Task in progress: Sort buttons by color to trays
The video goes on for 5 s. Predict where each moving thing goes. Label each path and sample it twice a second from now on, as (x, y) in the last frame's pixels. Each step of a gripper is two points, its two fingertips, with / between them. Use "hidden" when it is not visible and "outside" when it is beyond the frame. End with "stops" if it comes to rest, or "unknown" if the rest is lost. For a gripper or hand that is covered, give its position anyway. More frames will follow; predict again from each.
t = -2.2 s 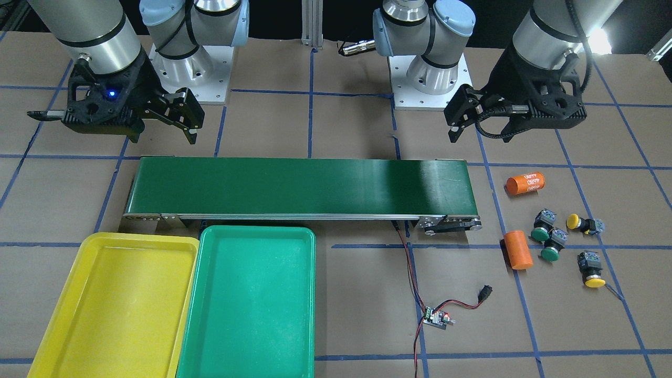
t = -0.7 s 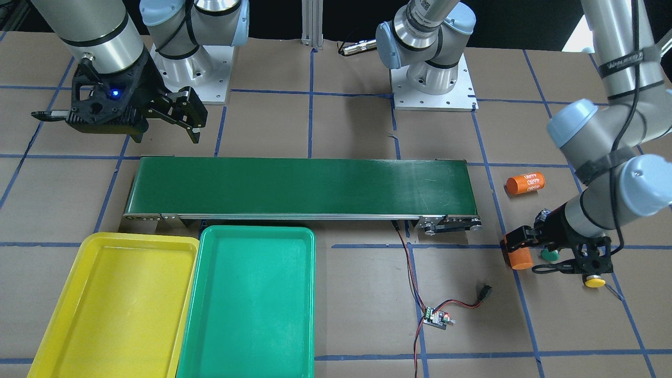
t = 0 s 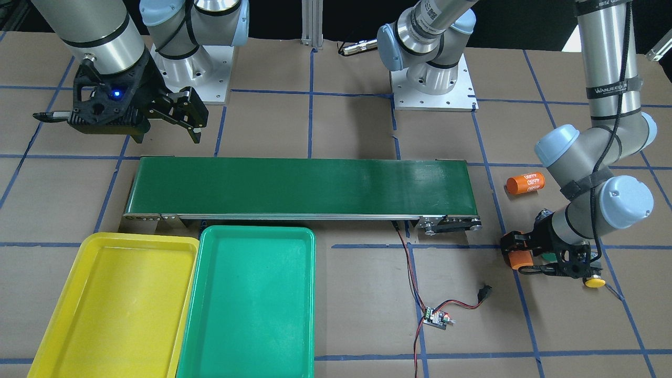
plain orange cylinder: (518, 249) (497, 224) (475, 200) (454, 175) (442, 174) (432, 176) (427, 177) (420, 177) (412, 177) (404, 177) (396, 177)
robot's left gripper: (532, 252)/(502, 250) (532, 249)/(513, 248) (533, 217)/(512, 210) (465, 180)/(449, 166) (445, 179)/(435, 163) (443, 186)/(430, 165) (480, 191)/(456, 163) (543, 192)/(512, 168) (544, 190)/(516, 168) (532, 191)/(506, 170) (531, 193)/(512, 177)

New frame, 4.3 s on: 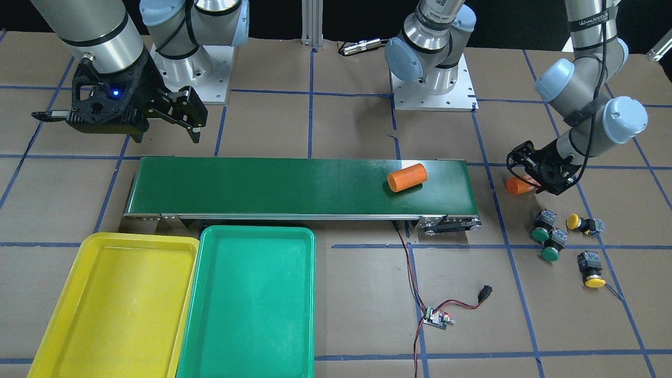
plain orange cylinder: (406, 177) (399, 177) (391, 177) (383, 177) (375, 177) (369, 178) (361, 178) (352, 178) (344, 178) (335, 178) (327, 178)
orange cylinder with white print: (525, 183) (523, 185) (520, 187) (487, 178) (447, 168) (434, 174) (424, 176) (415, 177) (407, 177) (399, 178) (392, 181)
robot's left gripper: (535, 190)/(509, 169) (531, 194)/(508, 175) (529, 196)/(514, 184) (492, 190)/(479, 175) (452, 177)/(443, 162) (450, 181)/(436, 154) (499, 185)/(474, 157) (573, 201)/(538, 178) (574, 225)/(540, 208) (559, 225)/(526, 212) (554, 227)/(530, 217)

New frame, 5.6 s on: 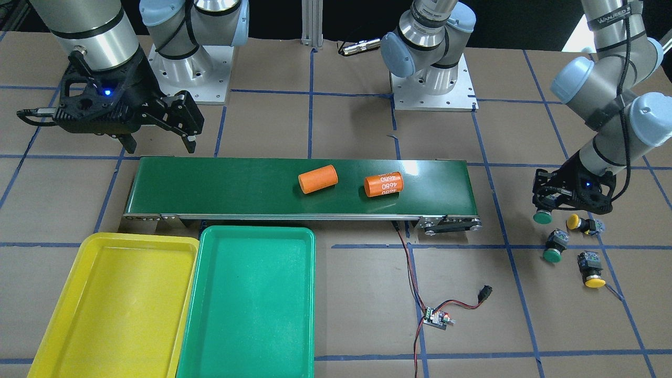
plain orange cylinder: (317, 178) (309, 178) (300, 178) (292, 178) (285, 178) (277, 178) (269, 178) (261, 178) (252, 177) (244, 177) (236, 177)
orange cylinder with white print: (383, 184) (374, 182) (366, 182) (358, 182) (350, 182) (343, 182) (335, 182) (327, 182) (319, 182) (310, 182) (302, 182)
green push button: (545, 208) (492, 196) (447, 187) (422, 183) (413, 183) (405, 183) (397, 183) (390, 183) (382, 183) (374, 183) (366, 183)
robot's left gripper: (548, 207)/(532, 202) (505, 190)/(488, 188) (442, 176)/(426, 177) (439, 175)/(417, 177) (503, 189)/(465, 191) (561, 224)/(522, 221) (583, 245)/(545, 238) (581, 254)/(544, 244) (574, 257)/(539, 246) (571, 256)/(537, 246) (562, 254)/(539, 247)

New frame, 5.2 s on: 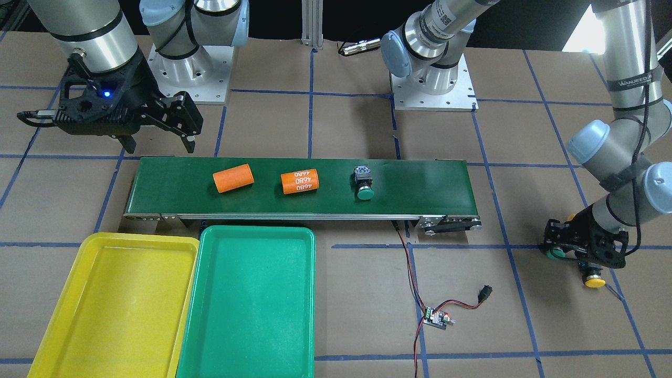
plain orange cylinder: (233, 177) (225, 177) (217, 177) (210, 177) (202, 177) (194, 177) (186, 177) (178, 176) (171, 176) (164, 176) (157, 175)
orange cylinder with white print: (299, 182) (292, 182) (284, 182) (277, 181) (269, 181) (261, 181) (254, 181) (246, 181) (238, 181) (231, 181) (224, 181)
green push button: (363, 183) (356, 183) (348, 183) (341, 183) (333, 183) (326, 182) (319, 182) (312, 182) (304, 182) (298, 182) (291, 182)
green push button: (559, 243) (516, 221) (474, 200) (442, 189) (422, 188) (412, 188) (405, 187) (398, 187) (391, 187) (384, 187) (377, 187)
robot's left gripper: (559, 250)/(544, 245) (550, 229)/(534, 226) (485, 200)/(469, 200) (441, 187)/(426, 189) (448, 187)/(418, 190) (520, 199)/(484, 204) (600, 215)/(564, 215) (616, 223)/(582, 219) (613, 227)/(579, 221) (607, 228)/(575, 222) (600, 228)/(568, 222)

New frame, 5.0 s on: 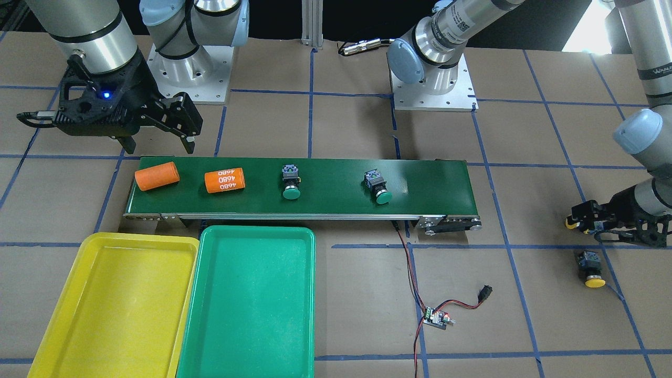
plain orange cylinder: (156, 175) (149, 175) (141, 175) (132, 175) (114, 188) (89, 208) stops
orange cylinder with white print: (224, 181) (217, 180) (209, 180) (201, 180) (194, 180) (186, 180) (178, 179) (170, 179) (163, 179) (155, 178) (147, 178)
green push button: (291, 182) (284, 182) (277, 182) (269, 182) (261, 182) (253, 182) (246, 181) (238, 181) (231, 181) (223, 181) (215, 181)
green push button: (377, 187) (370, 187) (363, 187) (356, 187) (349, 187) (342, 187) (334, 187) (327, 186) (320, 186) (313, 186) (305, 186)
yellow push button: (584, 224) (583, 219) (563, 210) (504, 192) (463, 185) (431, 185) (423, 186) (415, 187) (408, 188) (401, 188) (393, 188)
robot's left gripper: (599, 228)/(568, 222) (586, 226)/(561, 220) (585, 213)/(559, 209) (521, 193)/(494, 192) (459, 177)/(431, 177) (441, 179)/(413, 182) (455, 184)/(419, 188) (515, 210)/(478, 213) (610, 245)/(571, 244) (621, 267)/(584, 263) (604, 265)/(571, 259)
robot's right gripper: (190, 149)/(136, 149) (190, 149)/(136, 149) (192, 149)/(138, 149) (204, 154)/(156, 154) (213, 151)/(165, 149) (227, 146)/(182, 144) (232, 147)/(187, 143) (233, 149)/(189, 145) (235, 148)/(191, 145) (234, 149)/(191, 145) (238, 156)/(196, 156)

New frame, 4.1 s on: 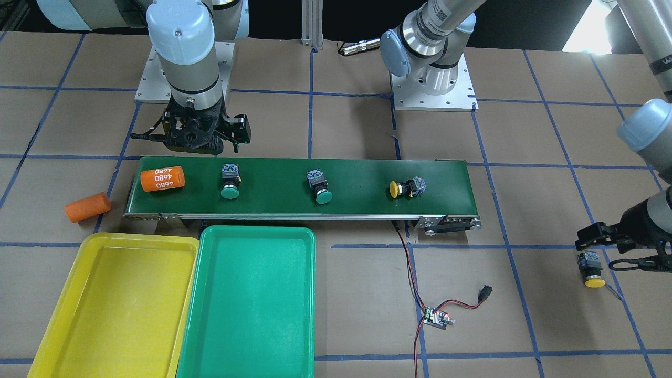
orange cylinder with white print: (162, 178) (154, 178) (146, 178) (136, 178) (125, 178) (113, 177) (103, 176) (106, 172) stops
green push button: (230, 181) (222, 181) (214, 181) (206, 181) (204, 197) (206, 223) (208, 249) (222, 278) stops
green push button: (319, 186) (312, 186) (304, 186) (296, 186) (288, 186) (281, 186) (273, 186) (266, 186) (258, 186) (251, 186) (244, 186)
yellow push button: (407, 188) (400, 188) (392, 188) (385, 188) (378, 188) (371, 188) (363, 188) (356, 188) (349, 188) (342, 187) (335, 187)
yellow push button: (591, 269) (591, 269) (591, 269) (583, 254) (540, 232) (480, 209) (426, 189) (417, 189) (410, 189) (403, 189) (395, 189)
robot's left gripper: (615, 249)/(576, 247) (618, 268)/(582, 263) (599, 263)/(570, 258) (583, 252)/(567, 249) (543, 209)/(526, 207) (464, 186)/(448, 185) (426, 177)/(410, 177) (442, 177)/(407, 176) (474, 166)/(429, 164) (495, 145)/(445, 144) (499, 138)/(449, 137)
robot's right gripper: (235, 148)/(191, 145) (235, 149)/(191, 145) (238, 158)/(197, 158) (224, 175)/(186, 177) (209, 177)/(188, 178) (205, 188)/(187, 189) (220, 244)/(201, 247) (235, 257)/(199, 262) (232, 225)/(188, 232) (230, 170)/(187, 177) (238, 158)/(198, 164)

